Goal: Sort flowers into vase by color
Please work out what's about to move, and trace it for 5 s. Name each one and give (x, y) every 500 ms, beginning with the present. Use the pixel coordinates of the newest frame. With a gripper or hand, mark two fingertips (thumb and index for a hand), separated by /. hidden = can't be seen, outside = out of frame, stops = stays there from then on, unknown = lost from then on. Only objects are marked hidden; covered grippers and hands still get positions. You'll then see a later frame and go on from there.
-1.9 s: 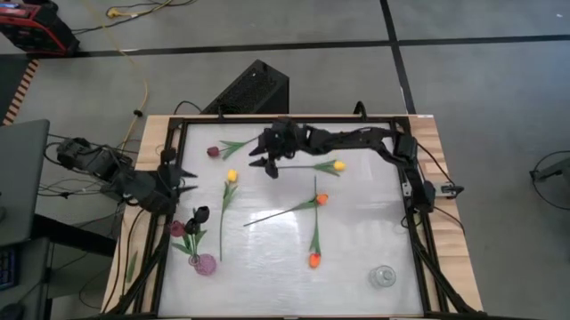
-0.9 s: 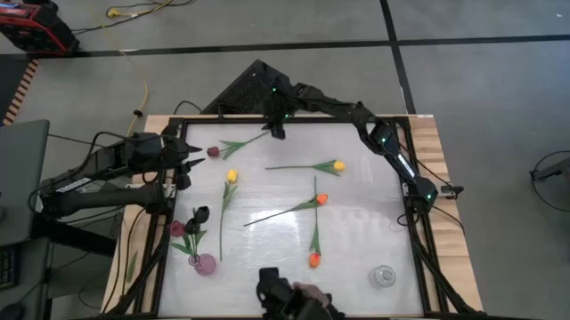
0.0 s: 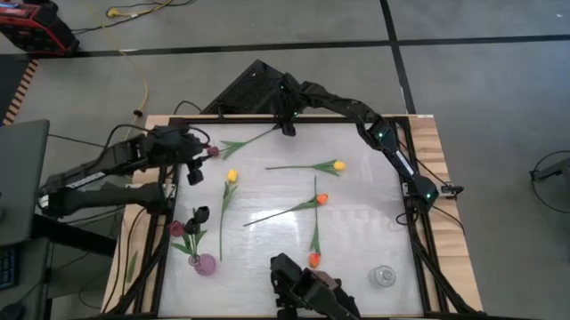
dark purple tulip: (239, 143) (239, 143) (239, 143) (239, 143) (239, 143) (238, 144) (236, 146) (228, 139) (224, 141) (224, 148) (224, 153)
hand on the right: (312, 284)/(312, 273) (328, 295)/(326, 284) (344, 307)/(341, 295) (350, 314)/(346, 304) (348, 316)/(345, 308) outside outside outside outside outside outside
robot's left gripper: (210, 147)/(213, 155) (221, 137)/(225, 143) (245, 127)/(249, 132) (262, 131)/(265, 136) (256, 133)/(259, 138) (247, 138)/(250, 143) (243, 146)/(243, 147) (237, 131)/(237, 131) (228, 136)/(228, 136) (234, 145)/(234, 145) (231, 152)/(231, 152)
robot's right gripper: (272, 128)/(272, 121) (272, 123)/(271, 115) (283, 117)/(284, 110) (288, 135)/(288, 130) (285, 142)/(285, 139) (282, 150)/(281, 147) (283, 163)/(282, 160) (280, 162)/(279, 158) (270, 161)/(269, 158) (259, 154)/(254, 148) (253, 149)/(246, 141)

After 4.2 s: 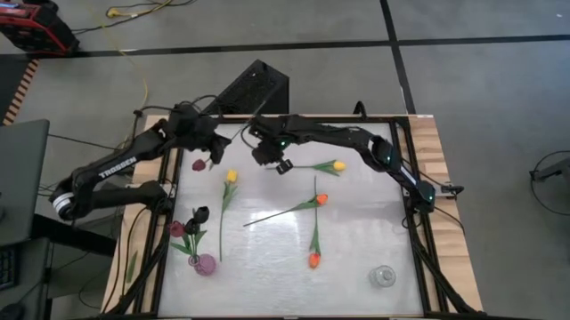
dark purple tulip: (224, 145) (224, 150) (224, 155) (224, 160) (230, 167) (236, 160) (222, 162) (204, 148) (195, 135) stops
robot's left gripper: (231, 141)/(231, 141) (232, 144)/(232, 144) (233, 157)/(233, 157) (233, 156)/(234, 156) (231, 150)/(233, 156) (228, 138)/(231, 145) (236, 140)/(237, 147) (234, 143)/(235, 151) (218, 137)/(220, 146) (219, 131)/(221, 141) (214, 126)/(216, 135)
robot's right gripper: (264, 158)/(262, 155) (257, 158)/(250, 150) (253, 143)/(246, 134) (254, 140)/(251, 135) (261, 156)/(261, 156) (274, 148)/(274, 148) (264, 161)/(264, 161) (235, 153)/(235, 153) (230, 142)/(230, 141) stops

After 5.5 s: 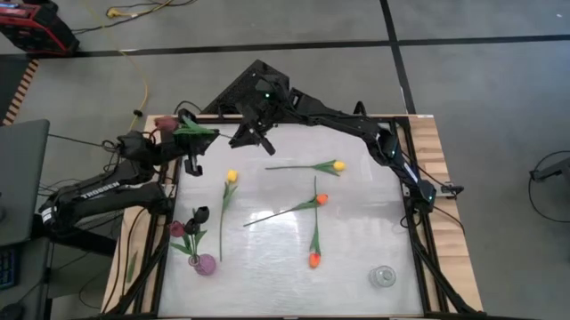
dark purple tulip: (196, 130) (185, 132) (158, 159) (134, 168) (124, 174) (132, 195) (141, 215) (148, 232) (151, 238) (160, 248) (167, 252)
robot's left gripper: (218, 132)/(218, 132) (202, 136)/(202, 136) (173, 168)/(173, 168) (148, 178)/(148, 178) (137, 188)/(137, 188) (140, 235)/(140, 235) (155, 241)/(155, 241) (158, 250)/(158, 250) (162, 253)/(162, 253) (169, 258)/(169, 258) (175, 259)/(175, 259)
robot's right gripper: (231, 147)/(229, 143) (267, 153)/(263, 145) (275, 185)/(270, 179) (268, 186)/(262, 179) (257, 196)/(252, 189) (251, 206)/(248, 198) stops

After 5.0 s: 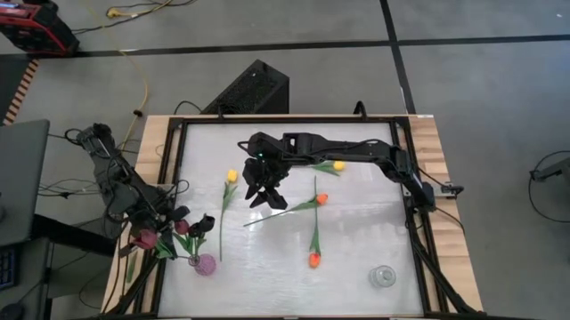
dark purple tulip: (167, 252) (167, 252) (174, 253) (178, 255) stops
robot's left gripper: (175, 259)/(175, 259) (175, 259)/(174, 260) (178, 256)/(172, 261) (174, 243)/(168, 248) (161, 237)/(155, 242) (182, 187)/(181, 194) (192, 171)/(193, 177) (200, 152)/(202, 156) (210, 142)/(210, 144) (226, 137)/(227, 138) (225, 135)/(227, 139)
robot's right gripper: (250, 208)/(246, 200) (250, 208)/(246, 200) (251, 208)/(247, 200) (251, 208)/(247, 200) (252, 207)/(248, 199) (279, 206)/(276, 199) (290, 201)/(290, 195) (300, 184)/(302, 178) (318, 192)/(321, 185) (322, 196)/(322, 187) (324, 215)/(316, 209)

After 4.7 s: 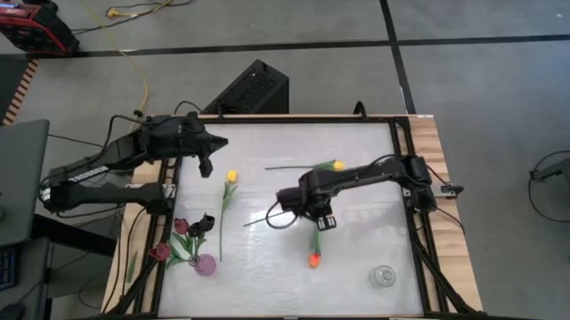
orange tulip: (315, 231) (315, 231) (315, 231) (324, 233) (379, 227) (390, 244) (392, 239) (391, 241) (388, 252) (385, 262) (380, 267)
orange tulip: (295, 209) (295, 209) (295, 209) (350, 205) stops
robot's right gripper: (323, 206)/(320, 197) (324, 216)/(316, 211) (321, 218)/(318, 217) (339, 231)/(339, 230) (374, 237)/(374, 236) (384, 253)/(384, 252) (387, 244)/(387, 243) (383, 253)/(383, 251) (381, 260)/(381, 258) (382, 271)/(385, 266) (399, 287)/(405, 277)

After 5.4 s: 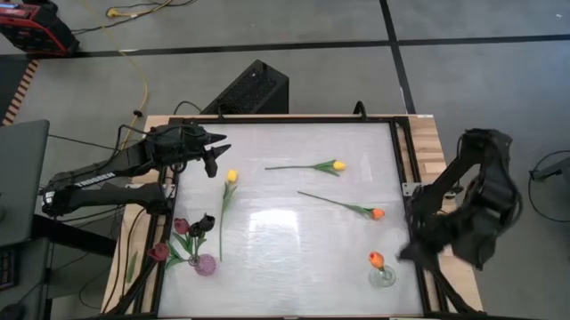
orange tulip: (350, 206) (350, 206) (350, 206) (350, 206) (350, 206) (350, 204) (346, 190) (358, 185) (367, 178) (358, 166) (339, 161)
robot's left gripper: (227, 137)/(231, 144) (225, 140)/(229, 148) (225, 145)/(229, 153) (226, 147)/(229, 154) (225, 148)/(229, 155) (225, 146)/(228, 154) (223, 143)/(227, 150) (221, 137)/(225, 142) (262, 128)/(264, 135) (315, 165)/(314, 172) (304, 168)/(305, 175)
robot's right gripper: (394, 259)/(398, 252) (354, 180)/(361, 175) (338, 201)/(342, 193) (339, 201)/(342, 194) (342, 209)/(344, 201) (342, 207)/(342, 207) (338, 192)/(338, 192) (361, 195)/(361, 195) (358, 185)/(358, 185) (351, 171)/(351, 171) (327, 163)/(327, 163)

